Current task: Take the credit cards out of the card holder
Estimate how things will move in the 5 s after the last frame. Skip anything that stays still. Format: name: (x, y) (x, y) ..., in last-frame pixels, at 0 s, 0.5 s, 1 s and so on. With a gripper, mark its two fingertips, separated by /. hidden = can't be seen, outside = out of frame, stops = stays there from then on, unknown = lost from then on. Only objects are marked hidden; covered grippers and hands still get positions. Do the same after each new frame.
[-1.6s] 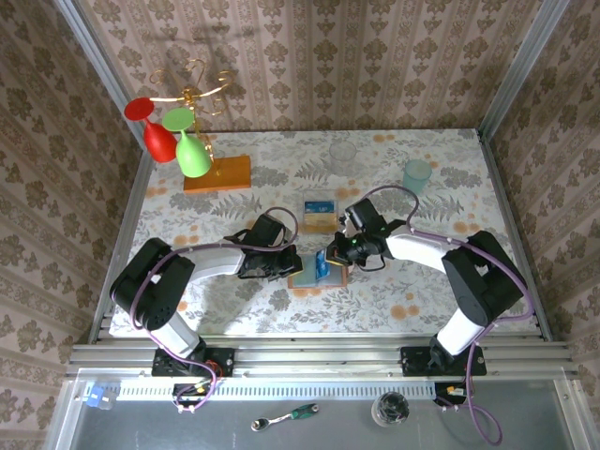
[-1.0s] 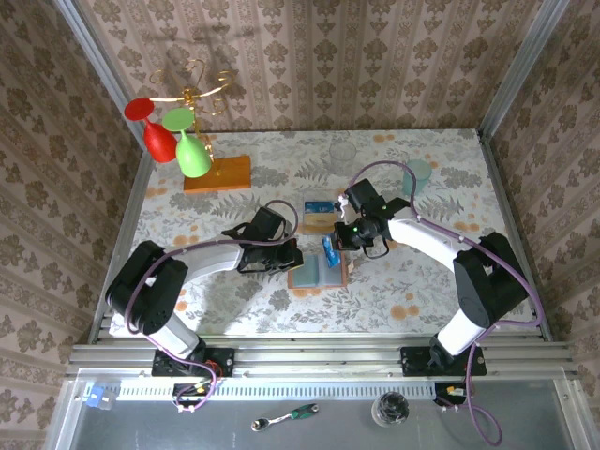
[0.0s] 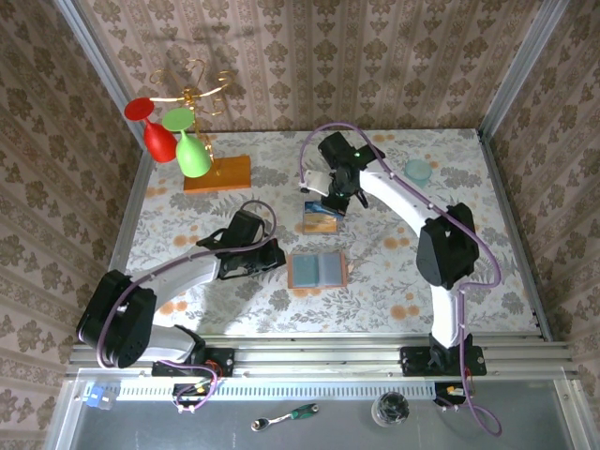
robot's left gripper: (284, 261)/(285, 261) (280, 259)/(280, 259) (277, 257)/(278, 257) (278, 258)/(279, 258) (281, 260)/(282, 260) (288, 266)/(289, 266) (293, 269)/(293, 269) stops
robot's right gripper: (328, 206)/(328, 205) (321, 199)/(322, 198) (320, 200)/(320, 198) (321, 199)/(322, 195) (324, 210)/(326, 205) (318, 227)/(322, 224) (317, 245)/(321, 244) (315, 249)/(318, 249) (311, 250)/(315, 250) (306, 253)/(309, 253) (302, 265)/(308, 266)

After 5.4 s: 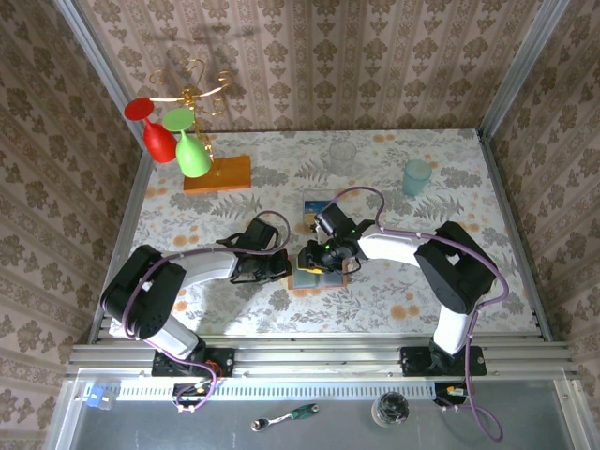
robot's left gripper: (290, 273)/(291, 273) (290, 272)/(291, 272) (290, 272)/(291, 272) (290, 272)/(291, 272) (292, 266)/(293, 266) (299, 261)/(304, 259) (301, 265)/(306, 262) (303, 263)/(307, 261) (309, 261)/(313, 259) (326, 257)/(332, 254) (331, 255)/(338, 252)
robot's right gripper: (300, 267)/(308, 269) (304, 269)/(313, 271) (308, 270)/(317, 271) (314, 269)/(321, 270) (316, 269)/(322, 270) (316, 269)/(322, 270) (316, 269)/(322, 270) (316, 267)/(322, 269) (320, 260)/(326, 262) (336, 254)/(343, 257) (341, 255)/(348, 257)

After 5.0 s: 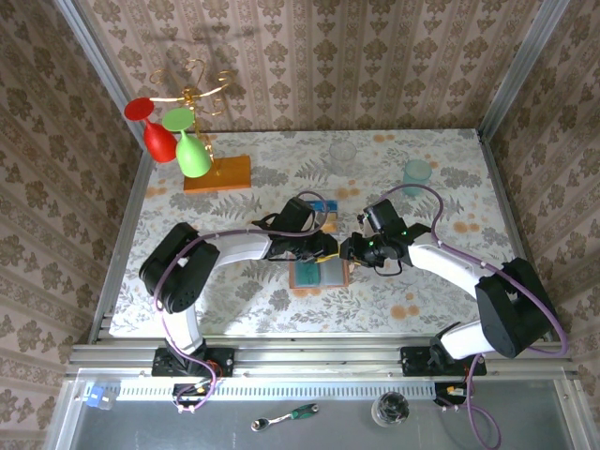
robot's left gripper: (331, 255)/(338, 252) (319, 256)/(323, 254) (297, 264)/(298, 264) stops
robot's right gripper: (341, 255)/(348, 257) (334, 259)/(339, 261) (318, 262)/(322, 263) (320, 267)/(324, 268) (320, 265)/(324, 266) (316, 267)/(322, 269) (313, 263)/(318, 265) (313, 266)/(318, 268) (314, 268)/(319, 270) (317, 268)/(321, 269) (318, 266)/(323, 267)

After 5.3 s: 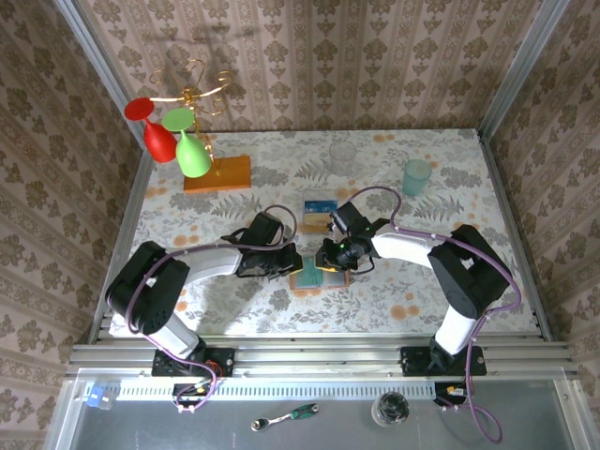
teal credit card: (311, 271) (311, 271) (310, 270) (309, 270) (309, 269) (315, 268) (323, 265) (329, 250) (329, 218) (324, 203) (320, 194)
robot's left gripper: (302, 267)/(302, 267) (300, 271)/(301, 271) (298, 269)/(299, 269) (298, 270)/(298, 269) (298, 269)/(298, 269) (298, 269)/(298, 269) (298, 266)/(299, 266) (292, 258)/(292, 258) (281, 259)/(281, 259) (277, 258)/(277, 257) (275, 256)/(275, 256)
robot's right gripper: (317, 265)/(323, 267) (317, 265)/(323, 267) (317, 266)/(323, 268) (313, 267)/(319, 269) (313, 266)/(316, 268) (319, 263)/(322, 264) (327, 261)/(328, 261) (332, 246)/(332, 246) (333, 217)/(333, 216) (324, 199)/(324, 199) (321, 188)/(321, 188)

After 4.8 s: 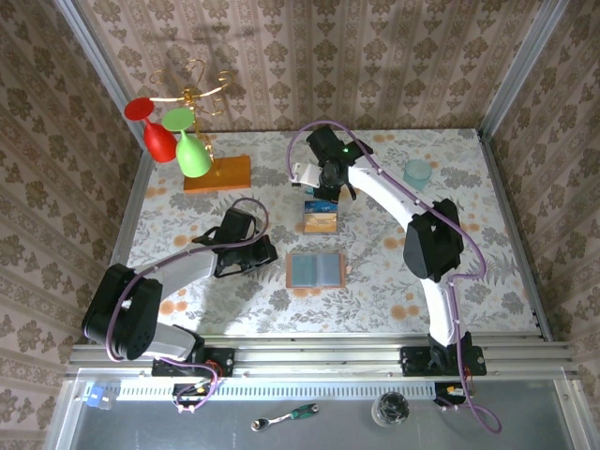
robot's left gripper: (275, 256)/(276, 256) (273, 255)/(274, 255) (274, 256)/(274, 255) (276, 257)/(276, 256) (284, 260)/(284, 260) (284, 263)/(284, 263) (281, 265)/(281, 264) (280, 265)/(281, 265) (280, 264)/(281, 264) (286, 268)/(286, 267) (287, 268)/(288, 268)
robot's right gripper: (322, 191)/(322, 190) (322, 188)/(323, 186) (324, 186)/(325, 184) (322, 193)/(324, 190) (322, 208)/(326, 207) (312, 178)/(314, 177) (308, 177)/(310, 177) (310, 185)/(312, 185) (310, 181)/(313, 181) (316, 207)/(318, 207) (307, 243)/(311, 243)

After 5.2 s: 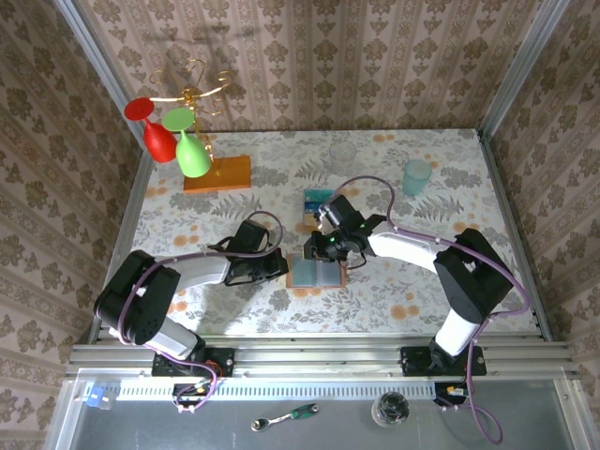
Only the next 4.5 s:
robot's left gripper: (287, 270)/(288, 270) (287, 271)/(288, 271) (289, 272)/(289, 272) (289, 274)/(290, 274) (290, 274)/(291, 274) (290, 269)/(291, 269) (298, 263)/(301, 261) (302, 264)/(306, 262) stops
robot's right gripper: (305, 256)/(308, 256) (300, 265)/(306, 267) (298, 268)/(307, 270) (301, 271)/(310, 273) (307, 272)/(317, 273) (310, 271)/(319, 272) stops

